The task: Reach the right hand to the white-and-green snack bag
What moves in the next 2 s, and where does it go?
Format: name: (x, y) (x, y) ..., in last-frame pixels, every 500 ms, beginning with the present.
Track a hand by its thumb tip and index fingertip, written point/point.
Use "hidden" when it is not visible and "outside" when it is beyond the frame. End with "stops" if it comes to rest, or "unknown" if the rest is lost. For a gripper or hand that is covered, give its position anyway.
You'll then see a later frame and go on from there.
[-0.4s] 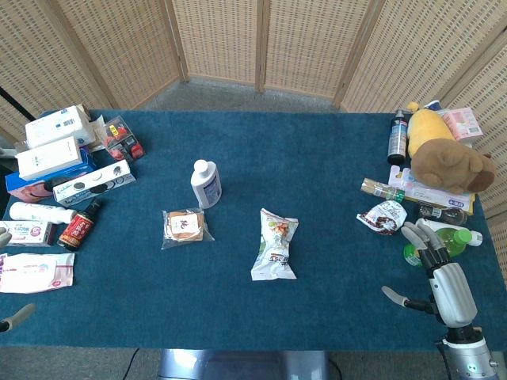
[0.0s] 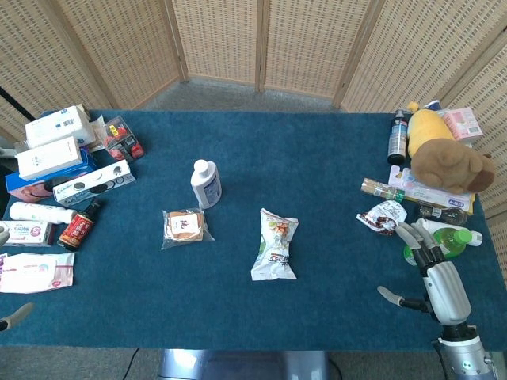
left robot hand: (33, 303)/(9, 234) (37, 302)/(17, 233) (36, 297)/(15, 228) stops
right robot hand: (379, 287)/(395, 228) (332, 283)/(328, 223) (290, 275)/(273, 219) (284, 268)/(269, 215) (282, 264)/(271, 225)

